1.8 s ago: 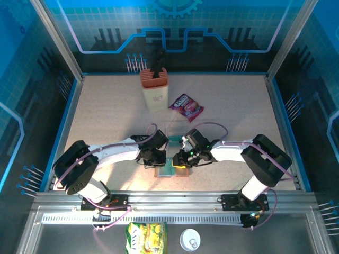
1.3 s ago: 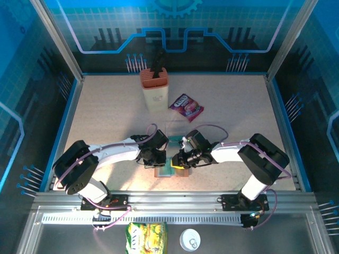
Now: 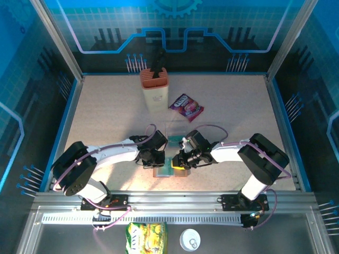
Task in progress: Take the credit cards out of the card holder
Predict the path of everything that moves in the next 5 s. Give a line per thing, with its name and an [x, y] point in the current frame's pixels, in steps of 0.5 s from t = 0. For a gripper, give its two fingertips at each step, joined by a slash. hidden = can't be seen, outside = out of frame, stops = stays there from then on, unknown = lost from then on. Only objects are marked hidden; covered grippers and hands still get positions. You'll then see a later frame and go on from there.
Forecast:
teal credit card: [166, 166] [166, 166] [166, 166] [166, 166] [173, 165] [179, 150] [181, 139] [180, 137] [178, 137] [177, 138] [176, 139]
robot's left gripper: [160, 166]/[160, 166] [160, 166]/[160, 166] [159, 166]/[159, 166] [159, 166]/[159, 166] [159, 166]/[159, 166] [164, 155]/[164, 155] [159, 156]/[159, 156] [156, 157]/[156, 157] stops
robot's right gripper: [172, 166]/[175, 167] [172, 165]/[174, 166] [171, 166]/[172, 167] [171, 166]/[172, 167] [178, 165]/[178, 165] [183, 149]/[183, 149] [183, 136]/[183, 136] [180, 130]/[180, 129] [179, 132]/[179, 132] [179, 136]/[179, 135] [177, 132]/[178, 130]

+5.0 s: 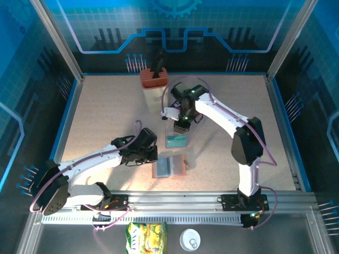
robot's left gripper: [155, 158]/[155, 158] [152, 162]/[152, 162] [152, 167]/[152, 167] [152, 167]/[152, 167] [152, 167]/[152, 167] [152, 167]/[152, 167] [151, 167]/[151, 167] [157, 160]/[162, 158] [158, 162]/[165, 159] [161, 163]/[166, 160] [163, 161]/[167, 159]
robot's right gripper: [177, 133]/[178, 130] [174, 147]/[174, 147] [167, 158]/[169, 158] [160, 163]/[163, 163] [160, 166]/[164, 167] [163, 168]/[167, 168] [167, 168]/[171, 169] [167, 168]/[170, 169] [167, 167]/[170, 168] stops

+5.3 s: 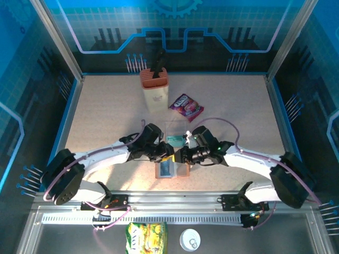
robot's left gripper: [170, 157]/[174, 155] [182, 158]/[188, 156] [189, 153]/[195, 151] [182, 141]/[188, 139] [157, 158]/[164, 155] [158, 164]/[162, 163] [161, 167]/[162, 166] [161, 167]/[161, 166] [161, 167]/[161, 167] [160, 167]/[161, 167] [164, 163]/[164, 163]
robot's right gripper: [174, 160]/[177, 161] [191, 159]/[195, 160] [196, 162]/[201, 163] [194, 160]/[198, 161] [174, 159]/[178, 159] [168, 166]/[172, 167] [169, 167]/[172, 168] [170, 167]/[173, 167] [170, 167]/[173, 168] [172, 168]/[175, 168] [171, 163]/[175, 163]

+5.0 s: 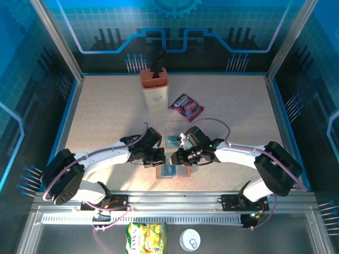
blue credit card: [169, 167] [169, 167] [169, 167] [169, 167] [170, 167] [170, 167] [171, 166] [173, 166] [177, 162] [180, 153] [180, 138]
robot's left gripper: [164, 163]/[164, 163] [164, 167]/[164, 167] [163, 168]/[163, 168] [163, 168]/[163, 168] [163, 168]/[163, 168] [163, 168]/[163, 168] [163, 168]/[163, 168] [163, 168]/[163, 168] [161, 168]/[161, 168] [161, 160]/[162, 159] [157, 160]/[158, 160]
robot's right gripper: [171, 163]/[175, 164] [173, 165]/[177, 165] [174, 166]/[177, 167] [172, 167]/[176, 167] [173, 166]/[176, 166] [174, 167]/[177, 168] [173, 167]/[174, 168] [177, 167]/[178, 167] [181, 165]/[181, 165] [183, 150]/[183, 150] [186, 139]/[186, 139]

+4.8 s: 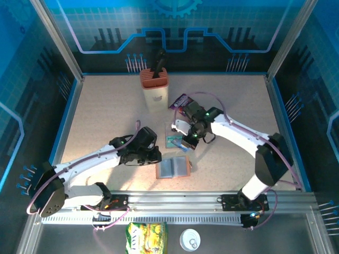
blue credit card: [181, 145] [179, 131] [177, 129] [177, 133] stops
robot's left gripper: [158, 160]/[160, 160] [155, 161]/[157, 160] [151, 161]/[153, 161] [147, 163]/[148, 162] [145, 164]/[146, 163] [152, 161]/[153, 160] [157, 159]/[158, 159] [157, 159]/[158, 159] [158, 159]/[158, 159] [154, 165]/[154, 165] [157, 166]/[157, 166]
robot's right gripper: [184, 145]/[184, 145] [182, 127]/[182, 127] [180, 128]/[180, 128] [179, 133]/[179, 133] [180, 135]/[180, 132] [179, 130]/[180, 128] [178, 127]/[179, 127] [176, 129]/[177, 128] [174, 125]/[176, 125] [170, 134]/[173, 133] [168, 157]/[170, 156]

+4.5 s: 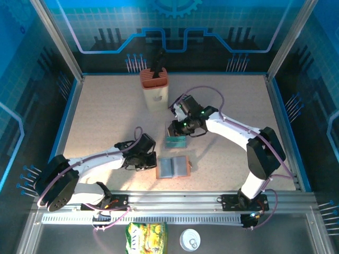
robot's left gripper: [154, 165]/[154, 165] [157, 167]/[157, 167] [157, 167]/[157, 167] [156, 167]/[156, 167] [155, 167]/[155, 167] [154, 167]/[154, 167] [154, 167]/[154, 167] [154, 167]/[154, 167] [156, 162]/[162, 160] [160, 166]/[166, 163] [163, 166]/[166, 164]
robot's right gripper: [170, 134]/[173, 134] [168, 157]/[170, 157] [172, 165]/[175, 165] [171, 166]/[173, 166] [168, 167]/[171, 167] [164, 168]/[168, 168] [166, 169]/[169, 169] [167, 169]/[170, 170] stops

